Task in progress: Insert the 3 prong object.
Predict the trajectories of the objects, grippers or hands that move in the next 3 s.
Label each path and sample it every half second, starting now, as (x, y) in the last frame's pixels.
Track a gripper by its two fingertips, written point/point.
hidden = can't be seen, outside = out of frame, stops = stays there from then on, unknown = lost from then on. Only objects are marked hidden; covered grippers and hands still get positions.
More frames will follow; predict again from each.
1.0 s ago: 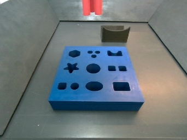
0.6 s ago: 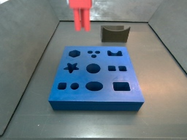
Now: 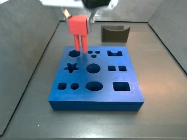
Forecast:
red three-prong peg: (79, 31) (81, 34) (89, 37) (90, 37) (93, 37) (90, 41) (89, 47)
gripper: (86, 30)/(75, 29) (88, 34)/(77, 33) (95, 38)/(85, 35) (95, 38)/(87, 35) (97, 38)/(91, 34) (93, 44)/(88, 39) (92, 51)/(87, 46)

